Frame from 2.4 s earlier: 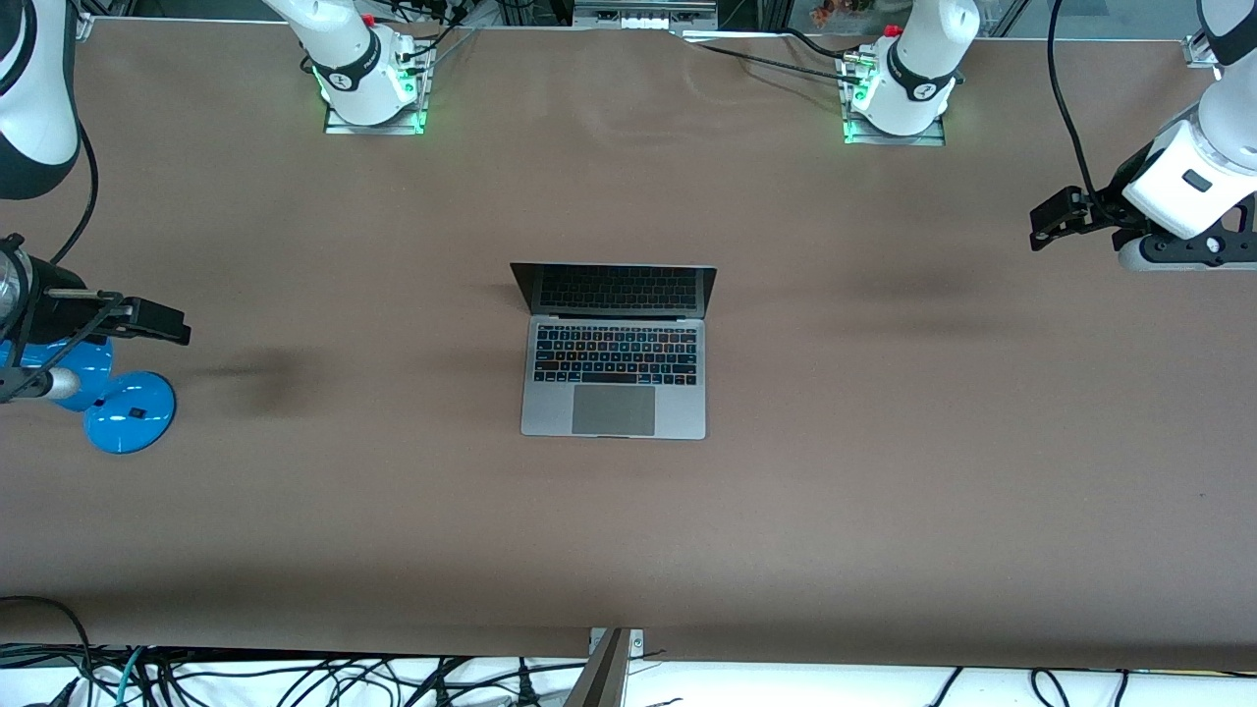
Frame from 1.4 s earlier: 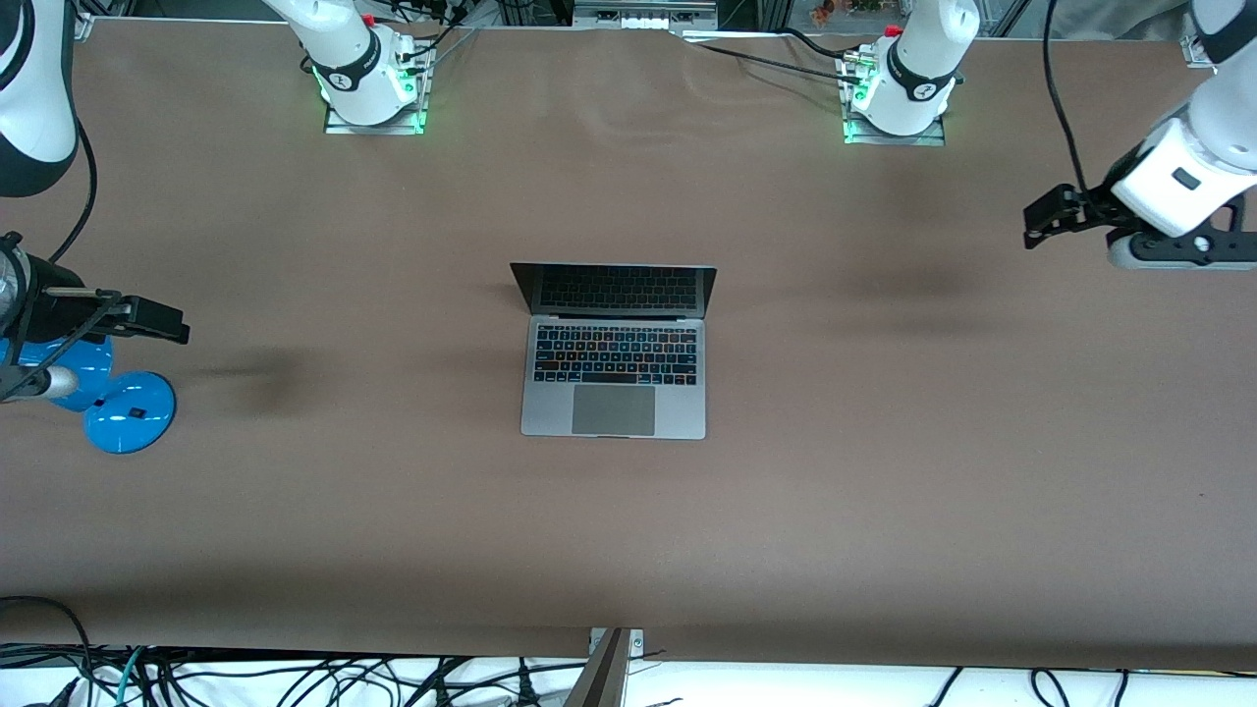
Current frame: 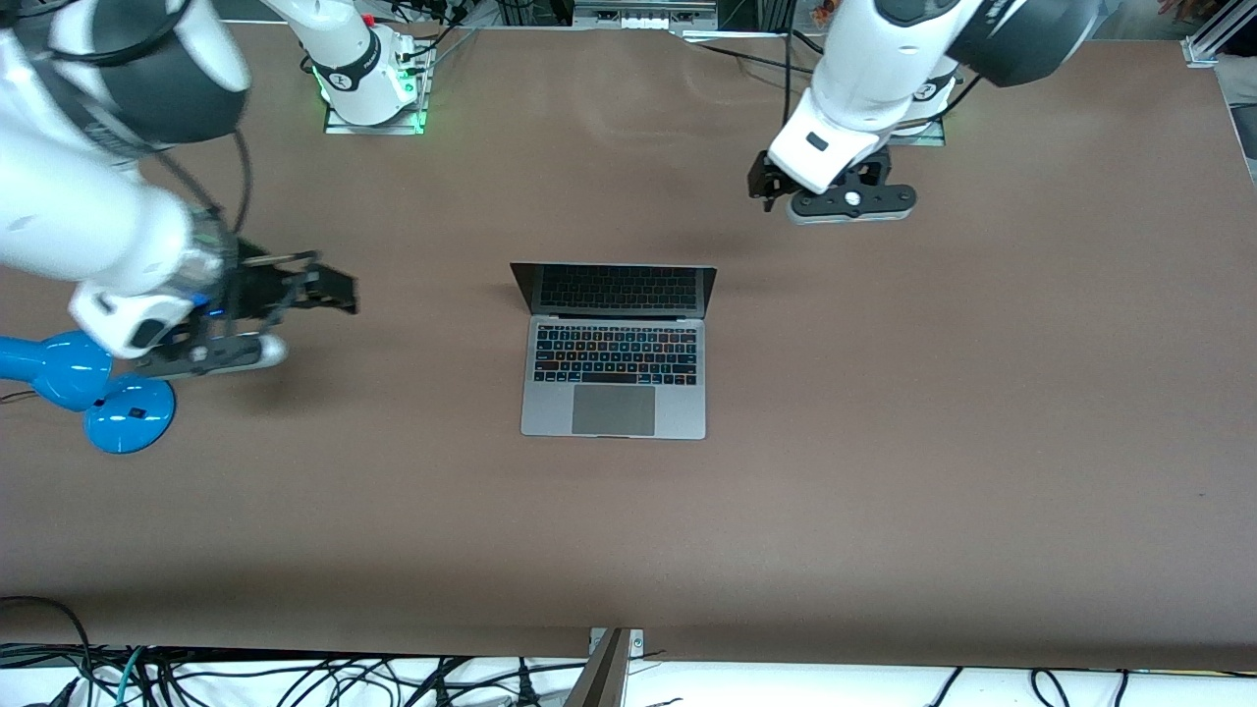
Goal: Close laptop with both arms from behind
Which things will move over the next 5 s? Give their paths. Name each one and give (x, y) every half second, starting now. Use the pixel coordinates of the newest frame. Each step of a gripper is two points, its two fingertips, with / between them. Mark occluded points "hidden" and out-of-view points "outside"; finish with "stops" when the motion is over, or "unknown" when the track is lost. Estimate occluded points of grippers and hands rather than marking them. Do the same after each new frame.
robot's left gripper: (769, 205)/(839, 200) (724, 198)/(789, 192) (690, 210)/(739, 204) (701, 221)/(704, 220) (701, 232)/(701, 232) (702, 256)/(703, 256) (701, 273)/(701, 272) (699, 285)/(700, 285) (700, 288)/(701, 288) (700, 291)/(700, 290) (702, 308)/(702, 308)
robot's right gripper: (281, 317)/(351, 308) (411, 270)/(480, 273) (489, 256)/(526, 260) (536, 243)/(557, 245) (562, 241)/(571, 242) (565, 248)/(575, 249) (576, 254)/(581, 255) (586, 272)/(587, 272) (581, 286)/(582, 286) (581, 289)/(582, 290) (577, 305)/(577, 305)

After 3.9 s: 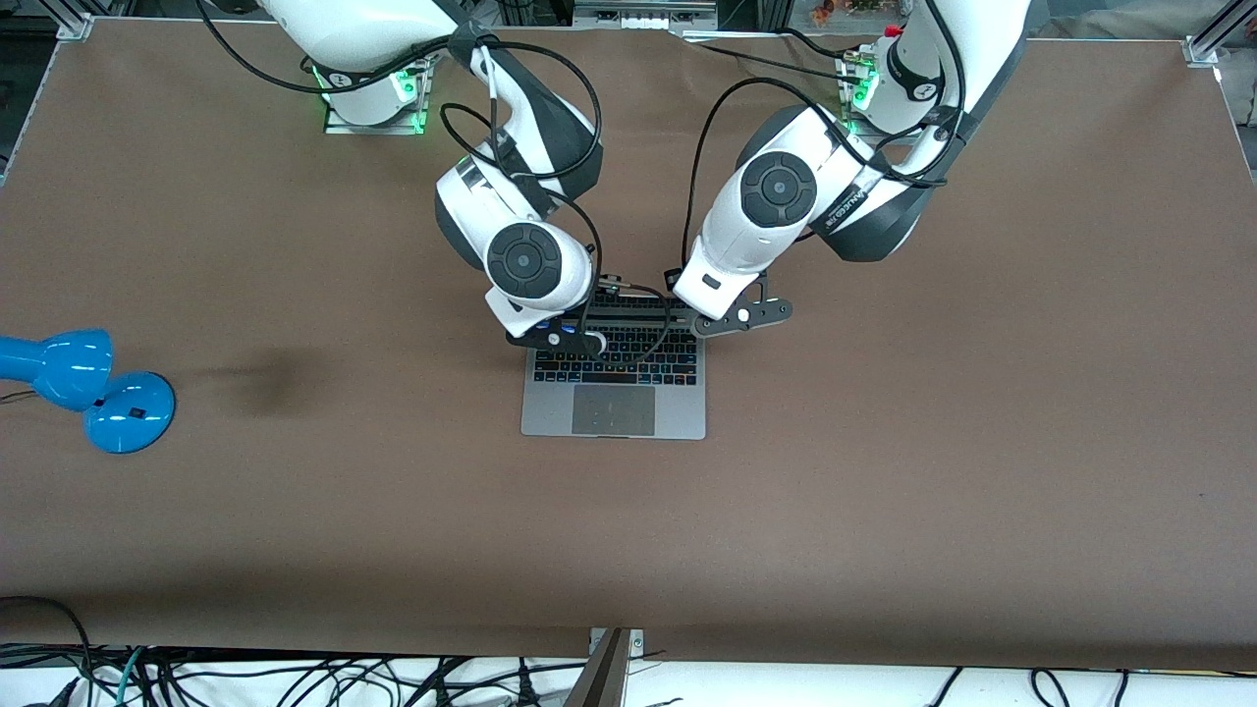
robot's left gripper: (700, 288)/(701, 288) (700, 290)/(700, 290) (702, 306)/(703, 306) (702, 329)/(702, 329) (698, 343)/(699, 343) (699, 350)/(699, 350) (701, 362)/(701, 361) (701, 369)/(702, 369) (701, 379)/(701, 379) stops
robot's right gripper: (581, 285)/(582, 286) (581, 288)/(582, 288) (577, 304)/(578, 304) (576, 321)/(577, 321) (571, 340)/(572, 340) (566, 353)/(567, 353) (565, 363)/(566, 363) (567, 373)/(567, 373) (561, 383)/(562, 383) (563, 392)/(563, 392) (560, 397)/(561, 397)

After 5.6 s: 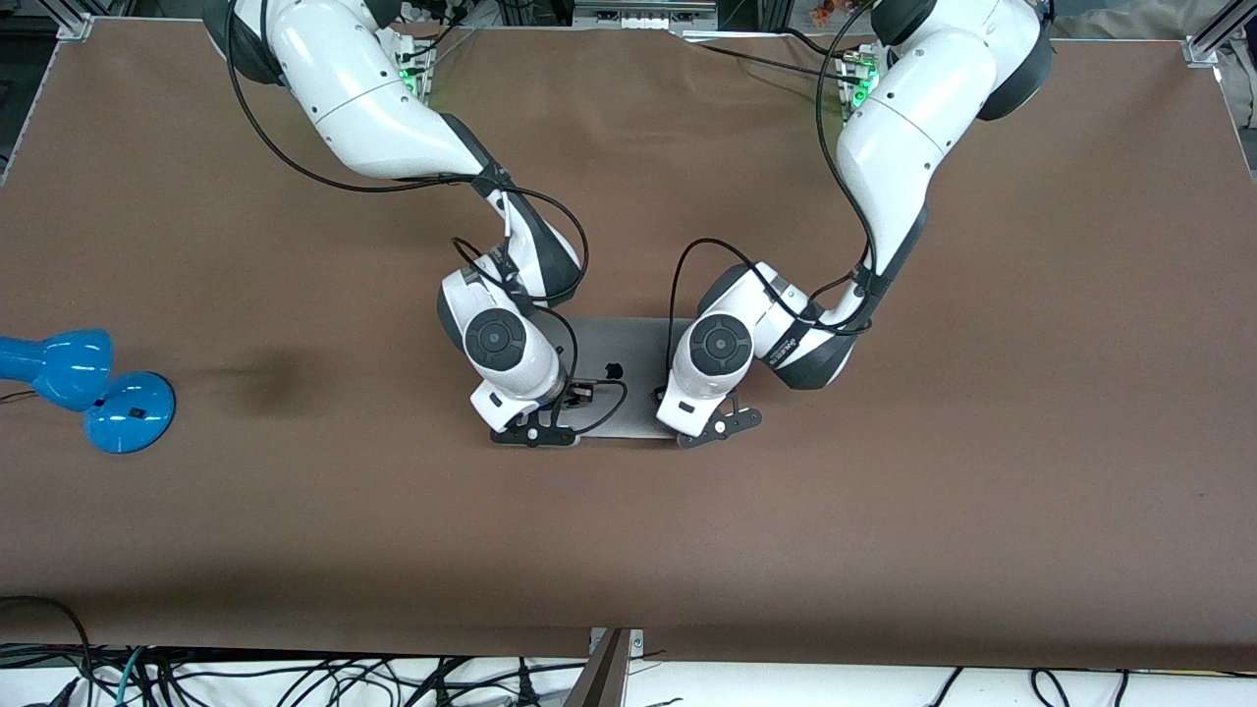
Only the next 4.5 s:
robot's left gripper: (694, 389)/(695, 388) (694, 390)/(696, 390) (708, 396)/(744, 383) (733, 391)/(791, 374) (787, 348)/(849, 333) (883, 306)/(951, 293) (1023, 240)/(1097, 230) (1055, 193)/(1133, 184) (1029, 212)/(1107, 205) (1045, 221)/(1121, 211)
robot's right gripper: (562, 406)/(562, 406) (561, 405)/(562, 405) (530, 397)/(562, 399) (458, 398)/(517, 407) (334, 373)/(403, 383) (218, 359)/(291, 368) (138, 344)/(216, 349) (103, 320)/(184, 322) (124, 310)/(200, 310) (132, 305)/(206, 305)

